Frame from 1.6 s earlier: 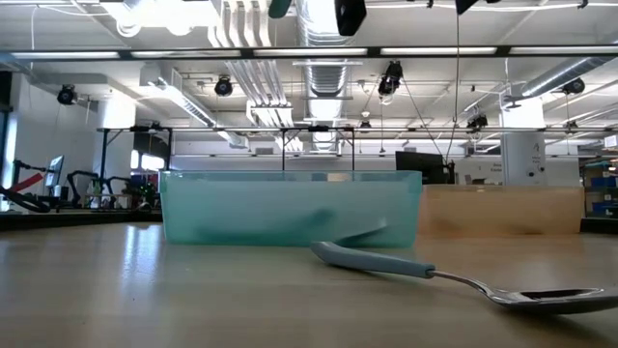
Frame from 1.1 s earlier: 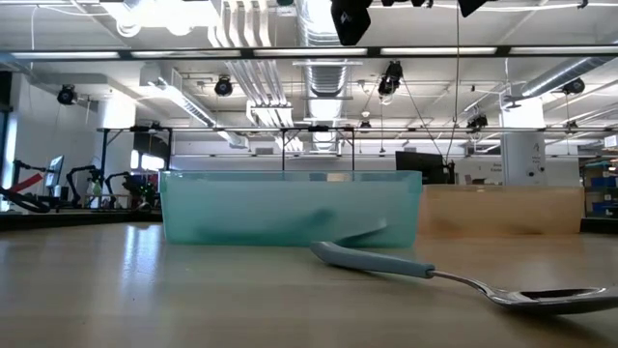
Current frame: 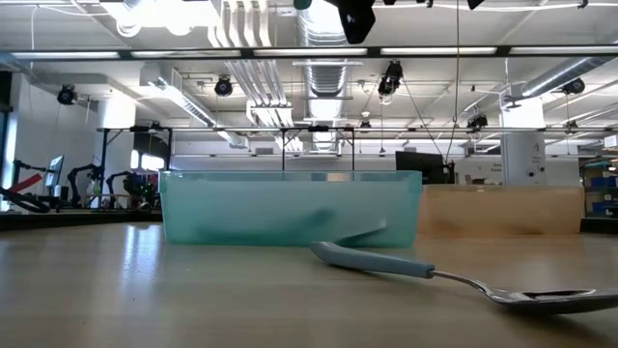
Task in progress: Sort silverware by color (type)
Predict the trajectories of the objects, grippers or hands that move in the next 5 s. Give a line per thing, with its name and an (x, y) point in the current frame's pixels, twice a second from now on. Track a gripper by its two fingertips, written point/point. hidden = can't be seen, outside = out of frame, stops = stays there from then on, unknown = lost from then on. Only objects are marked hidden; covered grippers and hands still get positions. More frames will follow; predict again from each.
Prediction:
grey-handled spoon: (465, 278) (465, 278) (465, 278) (465, 278) (465, 278) (465, 278) (465, 278) (465, 278) (465, 262) (462, 179) (459, 96)
green-handled spoon: (302, 2) (300, 2) (310, 14) (322, 83) (314, 181) (297, 225) (285, 230) stops
robot's right gripper: outside outside (301, 3)/(300, 7) (328, 113)/(329, 116) (340, 187)/(341, 188) (351, 162)/(352, 170) (397, 132)/(394, 145) (402, 150)/(405, 161) (374, 211)/(380, 218) (373, 267)/(377, 266) (422, 143)/(421, 146)

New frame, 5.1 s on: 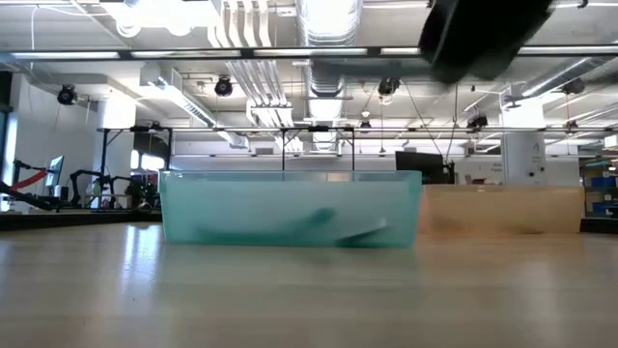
robot's left gripper: outside (54, 19)/(46, 13) outside outside outside outside outside outside outside outside outside
robot's right gripper: (429, 73)/(427, 78) outside outside outside outside outside outside outside/(491, 41) outside/(497, 315) (410, 300)/(398, 294) (315, 113)/(319, 118)

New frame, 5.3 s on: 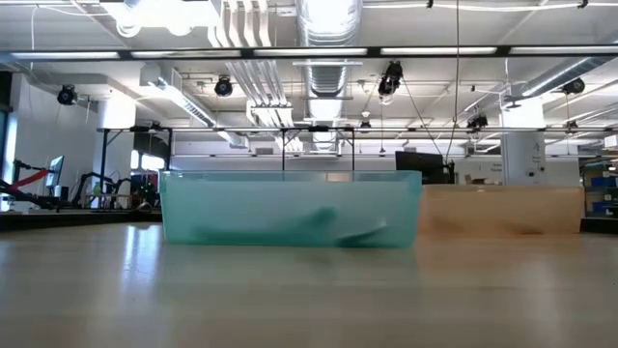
green-handled spoon: hidden hidden hidden hidden hidden hidden hidden hidden hidden (291, 63) (314, 135)
robot's left gripper: outside outside outside outside outside outside outside outside outside (287, 78)/(287, 79) (308, 155)/(307, 156)
robot's right gripper: outside outside outside outside outside outside outside outside outside (419, 74)/(420, 67) (439, 114)/(438, 103)

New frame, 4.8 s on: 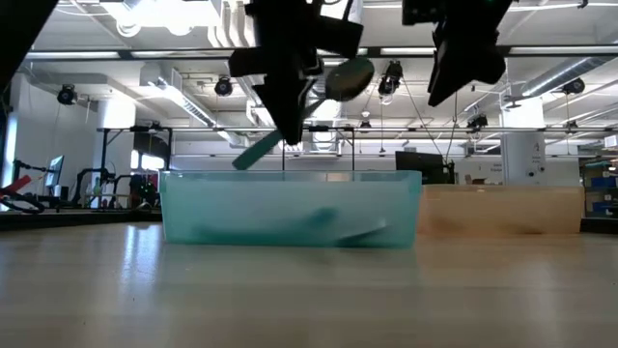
green-handled spoon: (304, 114) (328, 166) (321, 192) (306, 213) (294, 229) stops
robot's left gripper: (294, 140)/(293, 141) (323, 156)/(322, 156) (281, 166)/(274, 168) (289, 145)/(285, 145) (321, 167)/(321, 168) (319, 184)/(319, 184) (315, 223)/(313, 223) (307, 225)/(306, 227) (303, 228)/(304, 225) (310, 210)/(310, 207) (311, 221)/(310, 220)
robot's right gripper: (432, 101)/(431, 90) (461, 132)/(457, 123) (471, 139)/(465, 131) (424, 162)/(423, 156) (447, 171)/(448, 167) stops

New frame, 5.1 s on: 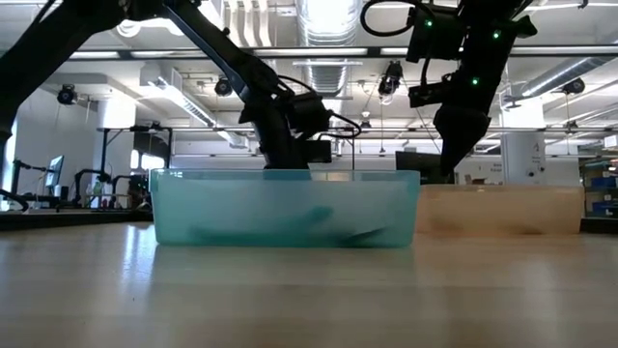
robot's left gripper: (309, 222)/(307, 222) (300, 223)/(299, 224) (314, 212)/(317, 211) (325, 208)/(331, 207) (307, 217)/(307, 218) (280, 230)/(278, 230) (296, 217)/(294, 215) (320, 221)/(316, 218) (308, 225)/(305, 223) (286, 230)/(283, 228) (253, 229)/(252, 228)

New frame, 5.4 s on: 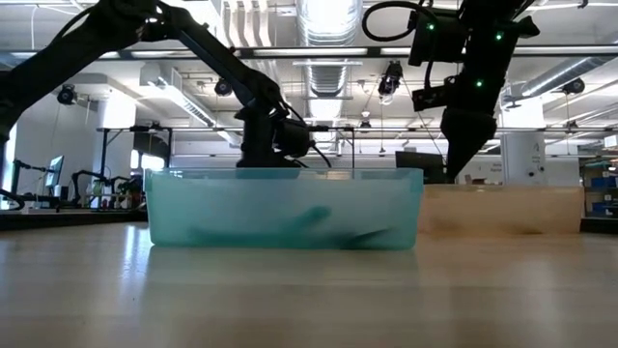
grey-handled fork: hidden hidden hidden hidden hidden (301, 150) (305, 145) (310, 139) (305, 139) (314, 132) (336, 80)
robot's left gripper: (248, 228)/(248, 227) (268, 220)/(266, 219) (272, 226)/(270, 226) (266, 236)/(265, 237) (272, 219)/(272, 219) (293, 162)/(293, 162) (302, 141)/(302, 140) (307, 139)/(307, 139) (301, 140)/(302, 140) (307, 136)/(307, 136) (326, 87)/(327, 87)
robot's right gripper: (454, 175)/(455, 170) (452, 175)/(454, 170) (453, 175)/(455, 170) (454, 175)/(456, 171) (455, 175)/(456, 171) (481, 196)/(482, 188) (478, 193)/(480, 183) (500, 208)/(505, 198) (494, 203)/(502, 194) (449, 148)/(460, 148) (398, 103)/(405, 109)

